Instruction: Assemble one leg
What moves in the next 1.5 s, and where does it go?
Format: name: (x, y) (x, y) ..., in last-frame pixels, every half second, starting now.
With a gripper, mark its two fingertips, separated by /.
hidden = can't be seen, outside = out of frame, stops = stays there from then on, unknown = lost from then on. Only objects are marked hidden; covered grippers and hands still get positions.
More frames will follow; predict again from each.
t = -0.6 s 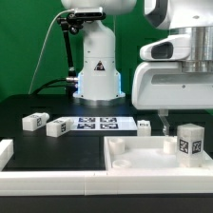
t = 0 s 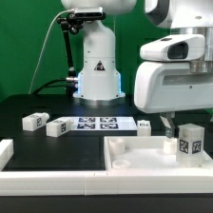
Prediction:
white table leg with tags: (190, 146) (192, 145) (186, 145) (179, 145)
white square tabletop: (157, 154) (157, 154) (152, 153) (146, 152)
gripper: (177, 136)/(209, 133) (184, 135)/(202, 134) (178, 134)/(196, 136) (166, 132)/(182, 137)

